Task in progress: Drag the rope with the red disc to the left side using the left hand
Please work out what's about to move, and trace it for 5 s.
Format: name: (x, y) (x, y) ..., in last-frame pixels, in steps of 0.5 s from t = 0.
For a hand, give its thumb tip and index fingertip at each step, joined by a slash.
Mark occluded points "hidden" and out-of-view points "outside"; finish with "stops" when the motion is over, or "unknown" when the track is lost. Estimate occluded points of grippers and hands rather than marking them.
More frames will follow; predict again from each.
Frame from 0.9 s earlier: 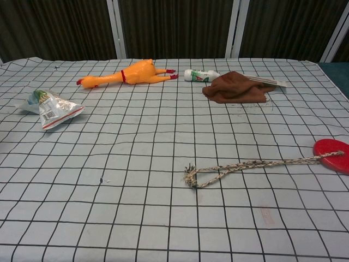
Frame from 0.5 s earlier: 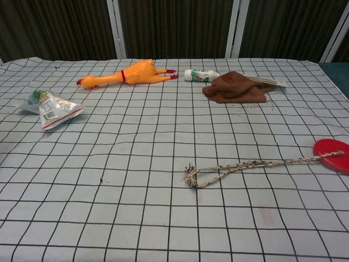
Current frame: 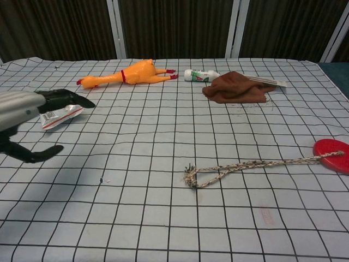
red disc: (337, 156) (337, 156) (337, 156) (337, 156) (337, 156) (336, 156) (336, 157) (334, 157) (307, 158) (198, 158) (82, 149)
braided beige rope: (251, 165) (251, 165) (251, 165) (251, 165) (251, 165) (251, 166) (251, 170) (248, 170) (217, 155) (113, 133) (23, 127)
left robot hand: (62, 147)/(94, 106) (156, 178)/(187, 145) (179, 181)/(202, 153) (198, 184)/(211, 159) (207, 182)/(208, 162) (204, 181)/(204, 165) (197, 183)/(199, 171) (191, 179)/(192, 171) (156, 150)/(155, 143) (71, 110)/(68, 105) outside

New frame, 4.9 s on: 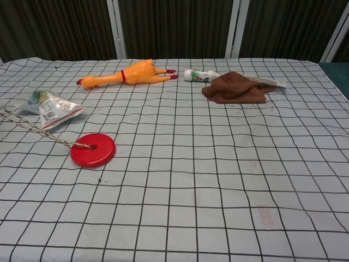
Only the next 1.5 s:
red disc: (93, 150) (36, 146) (20, 147) (20, 147)
braided beige rope: (27, 126) (7, 135) (7, 144) (7, 144)

